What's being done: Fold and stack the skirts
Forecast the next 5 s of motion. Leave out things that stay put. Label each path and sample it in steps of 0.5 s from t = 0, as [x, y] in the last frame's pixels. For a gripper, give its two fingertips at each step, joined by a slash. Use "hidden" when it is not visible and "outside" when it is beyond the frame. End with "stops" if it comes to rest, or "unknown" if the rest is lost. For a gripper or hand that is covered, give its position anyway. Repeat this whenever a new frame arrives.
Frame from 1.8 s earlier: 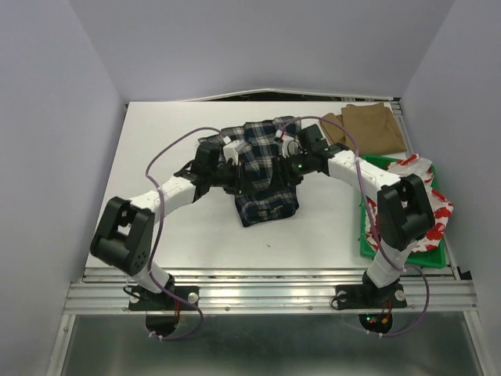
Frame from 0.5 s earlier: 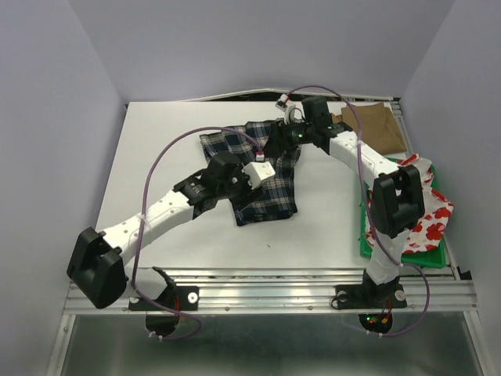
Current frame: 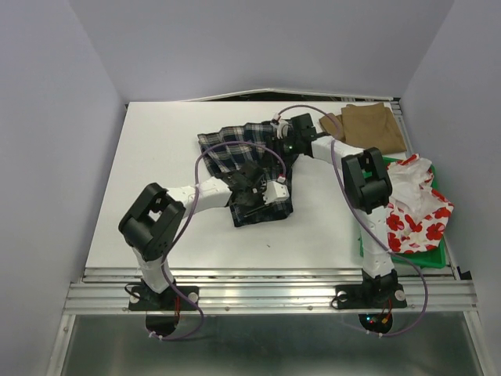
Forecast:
navy plaid skirt: [254, 168] [254, 175] [254, 175] [254, 175] [254, 175] [254, 173] [254, 168] [254, 165] [253, 164] [254, 172] [255, 183]
robot's left gripper: [253, 205]/[255, 213] [248, 219]/[248, 221] [248, 220]/[249, 223] [249, 203]/[252, 218] [240, 201]/[246, 219] [246, 198]/[252, 217] [252, 203]/[257, 229] [253, 203]/[259, 228] [247, 203]/[254, 223] [245, 212]/[246, 214] [250, 227]/[251, 229]
robot's right gripper: [260, 168]/[268, 166] [257, 165]/[265, 163] [255, 144]/[262, 143] [254, 134]/[262, 135] [281, 201]/[297, 204] [277, 214]/[290, 222] [276, 211]/[278, 213] [273, 204]/[274, 206] [272, 196]/[272, 198] [270, 178]/[277, 188] [262, 138]/[269, 141]

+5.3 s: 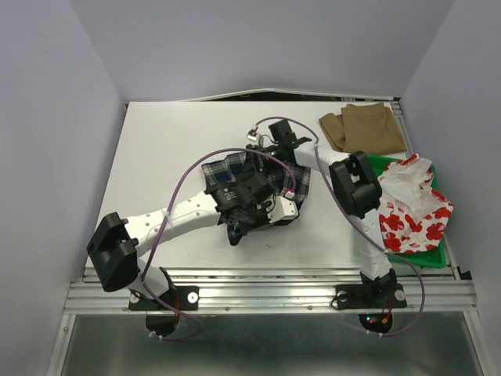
navy plaid skirt: [256, 190] [261, 204] [258, 209] [261, 209] [262, 219] [262, 224] [261, 222] [261, 222] [261, 223] [262, 215] [266, 179]
robot's left gripper: [255, 226]/[256, 229] [255, 211]/[256, 213] [255, 218]/[255, 220] [255, 229]/[255, 231] [257, 209]/[257, 211] [257, 204]/[257, 206] [249, 190]/[252, 203] [241, 157]/[252, 179] [254, 201]/[258, 203] [254, 202]/[256, 202] [249, 155]/[261, 158]
robot's right gripper: [237, 180]/[243, 183] [239, 221]/[243, 222] [228, 206]/[235, 203] [250, 162]/[256, 160] [252, 193]/[253, 192] [246, 209]/[247, 208] [246, 208]/[247, 208] [245, 164]/[252, 159] [267, 178]/[273, 175] [270, 214]/[277, 217] [274, 160]/[284, 162]

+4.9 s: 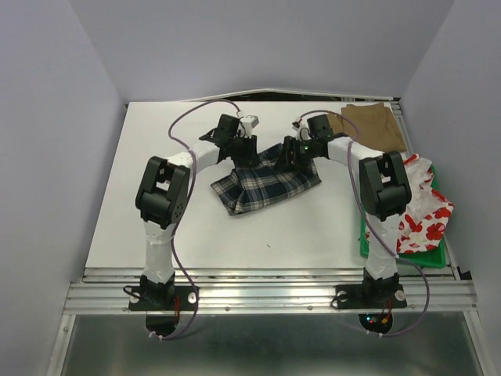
navy plaid skirt: [265, 180] [267, 176] [268, 173] [268, 173] [274, 164] [279, 156] [280, 155] [280, 154] [279, 155] [284, 145] [289, 130]
robot's left gripper: [254, 162]/[260, 163] [222, 125]/[242, 127] [227, 202]/[231, 200] [232, 199]/[234, 197] [220, 163]/[232, 155] [213, 173]/[230, 163] [226, 179]/[242, 168] [233, 167]/[248, 158] [246, 170]/[246, 170] [254, 164]/[254, 164] [261, 144]/[261, 144]
robot's right gripper: [274, 169]/[283, 171] [283, 140]/[299, 141] [275, 182]/[290, 181] [299, 176]/[318, 180] [309, 177]/[329, 184] [311, 177]/[328, 188] [310, 167]/[326, 178] [309, 163]/[323, 170] [307, 163]/[318, 166] [312, 146]/[313, 146] [316, 130]/[317, 130]

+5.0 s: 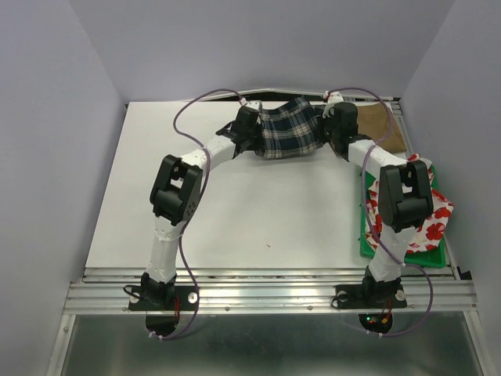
navy plaid skirt: [289, 130] [308, 108] [331, 91] [367, 100] [365, 121] [365, 126] stops
white skirt with red flowers: [408, 208] [408, 208] [408, 208] [408, 208] [408, 208] [408, 208] [408, 208] [408, 208] [408, 208] [402, 201] [371, 146]
robot's left gripper: [261, 144]/[261, 144] [275, 127]/[275, 127] [304, 105]/[304, 105] [342, 128]/[342, 128] [321, 134]/[337, 139] [277, 108]/[298, 112] [199, 107]/[225, 115] [192, 166]/[213, 180] [189, 178]/[210, 192] [186, 171]/[206, 186] [184, 139]/[207, 151]
robot's right gripper: [316, 130]/[317, 130] [325, 110]/[326, 110] [363, 91]/[364, 91] [406, 100]/[407, 100] [398, 129]/[399, 129] [394, 108]/[420, 113] [385, 111]/[412, 111] [375, 197]/[401, 194] [384, 225]/[401, 221] [398, 178]/[398, 178] [384, 85]/[384, 85]

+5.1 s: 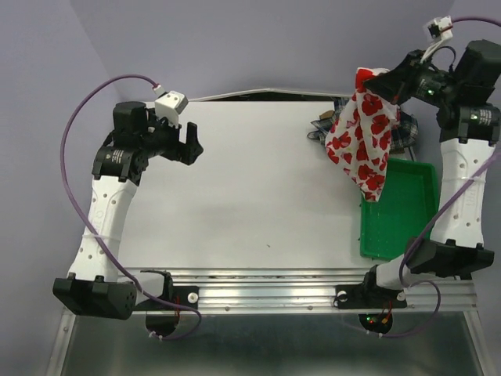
white skirt with red flowers: [363, 133] [254, 167] [235, 198] [236, 204] [236, 204] [236, 204] [235, 194] [236, 195] [241, 198] [244, 197] [245, 196]
robot's left gripper: [179, 138]/[203, 149] [165, 136]/[188, 143] [171, 175]/[189, 184] [191, 211]/[201, 225] [188, 212]/[198, 226] [186, 208]/[197, 220] [179, 203]/[190, 215] [193, 197]/[204, 210] [223, 217]/[228, 232] [233, 228]/[236, 242] [228, 234]/[229, 238]
robot's right gripper: [365, 81]/[365, 81] [278, 99]/[278, 99] [283, 190]/[294, 188] [256, 204]/[263, 197] [244, 218]/[253, 211] [242, 215]/[247, 207] [247, 180]/[247, 180] [257, 183]/[257, 183] [286, 216]/[286, 216] [292, 217]/[292, 217] [292, 215]/[292, 215]

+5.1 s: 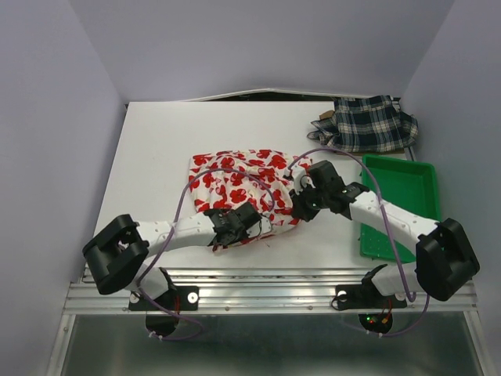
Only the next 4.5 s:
white skirt with red flowers: [245, 195] [245, 185] [237, 182] [242, 186] [242, 188] [242, 190] [243, 190] stops
robot's left gripper: [225, 232]/[226, 232] [190, 187]/[190, 187] [169, 183]/[169, 183] [188, 197]/[191, 199] [181, 183]/[191, 192] [174, 205]/[182, 220] [176, 211]/[176, 232] [189, 210]/[187, 229] [189, 205]/[189, 223] [190, 205]/[191, 215]
robot's right gripper: [292, 215]/[292, 215] [295, 209]/[295, 209] [290, 193]/[290, 193] [289, 202]/[291, 201] [286, 203]/[295, 190] [290, 199]/[294, 180] [283, 213]/[282, 191] [284, 211]/[277, 194] [288, 216]/[280, 207] [288, 216]/[286, 214]

